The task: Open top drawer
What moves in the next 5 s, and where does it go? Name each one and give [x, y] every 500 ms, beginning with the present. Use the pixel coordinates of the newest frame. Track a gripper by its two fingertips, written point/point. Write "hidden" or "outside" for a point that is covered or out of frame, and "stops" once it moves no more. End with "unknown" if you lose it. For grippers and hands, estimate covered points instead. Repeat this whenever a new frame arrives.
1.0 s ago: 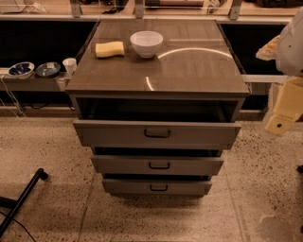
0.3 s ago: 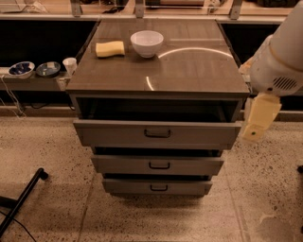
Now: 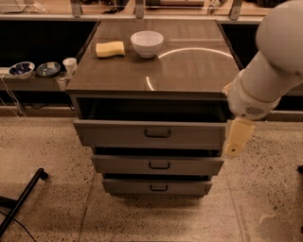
grey drawer with black handle: [157, 118] [157, 118] [157, 118] [157, 118] [157, 118] [157, 118] [157, 118] [157, 121] [157, 128] [157, 133] [157, 138]
robot gripper with yellow fingers: [228, 156]/[223, 91] [226, 156]/[222, 91] [225, 158]/[221, 96] [219, 161]/[213, 104] [213, 165]/[205, 113] [207, 158]/[200, 116] [201, 152]/[196, 119] [198, 150]/[193, 125] [197, 157]/[191, 135] [201, 168]/[192, 143] [205, 182]/[194, 151]

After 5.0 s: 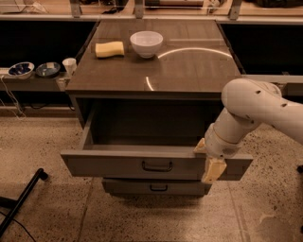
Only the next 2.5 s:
robot gripper with yellow fingers: [205, 182]/[194, 151] [208, 175]/[198, 149] [205, 152]/[196, 126] [199, 147]/[193, 137] [196, 152]/[191, 149] [195, 159]/[190, 156]

